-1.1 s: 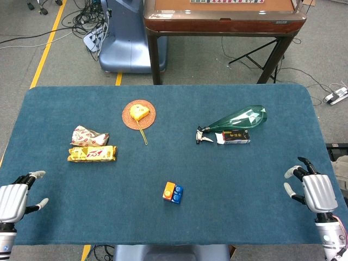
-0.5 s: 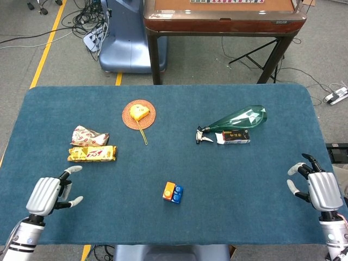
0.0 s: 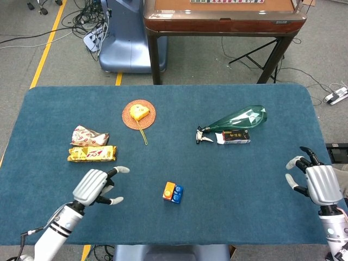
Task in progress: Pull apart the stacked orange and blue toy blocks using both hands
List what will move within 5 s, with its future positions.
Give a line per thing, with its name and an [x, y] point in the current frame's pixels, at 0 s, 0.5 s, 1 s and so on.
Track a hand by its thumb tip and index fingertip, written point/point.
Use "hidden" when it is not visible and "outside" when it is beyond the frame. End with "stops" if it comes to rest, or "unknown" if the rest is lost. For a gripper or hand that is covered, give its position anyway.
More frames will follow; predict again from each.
orange toy block: [169, 190] [169, 190] [169, 190] [169, 190] [169, 190] [169, 190] [169, 190] [168, 189] [164, 179] [161, 166] [161, 159]
blue toy block: [173, 194] [173, 194] [173, 194] [173, 194] [173, 194] [173, 194] [173, 194] [173, 191] [169, 180] [167, 167] [169, 160]
left robot hand: [122, 198]/[129, 171] [149, 204]/[159, 180] [162, 206]/[172, 185] [165, 203]/[173, 185] [166, 200]/[171, 185] [167, 199]/[171, 187] [167, 199]/[171, 188] [167, 197]/[170, 186] [163, 188]/[165, 176] [161, 174]/[161, 162] [162, 166]/[161, 154]
right robot hand: [287, 175]/[287, 167] [288, 174]/[288, 167] [290, 173]/[290, 166] [289, 174]/[290, 166] [288, 175]/[289, 167] [288, 175]/[288, 168] [286, 176]/[286, 169] [282, 174]/[282, 167] [261, 173]/[260, 159] [228, 171]/[223, 142] [201, 169]/[192, 131]

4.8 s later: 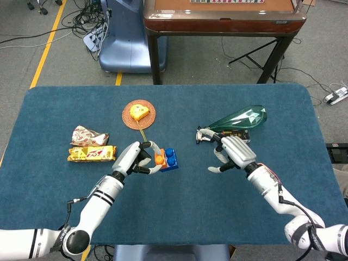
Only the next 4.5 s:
orange toy block: [160, 159] [162, 159] [162, 160] [162, 161] [160, 159] [153, 166] [162, 175] stops
blue toy block: [168, 160] [170, 160] [169, 161] [170, 162] [175, 165] [191, 159] [173, 168] [179, 163] stops
left robot hand: [161, 166]/[160, 154] [163, 166]/[162, 154] [163, 167]/[162, 155] [162, 168]/[162, 156] [160, 165]/[159, 154] [153, 173]/[152, 162] [145, 175]/[145, 144] [83, 171]/[83, 142] [48, 188]/[43, 158] [27, 198]/[19, 167]
right robot hand: [209, 169]/[200, 130] [188, 170]/[182, 131] [180, 171]/[174, 144] [178, 171]/[175, 150] [182, 173]/[179, 153] [197, 167]/[193, 148] [213, 160]/[206, 123] [258, 158]/[252, 124] [281, 166]/[279, 133] [294, 170]/[295, 139]

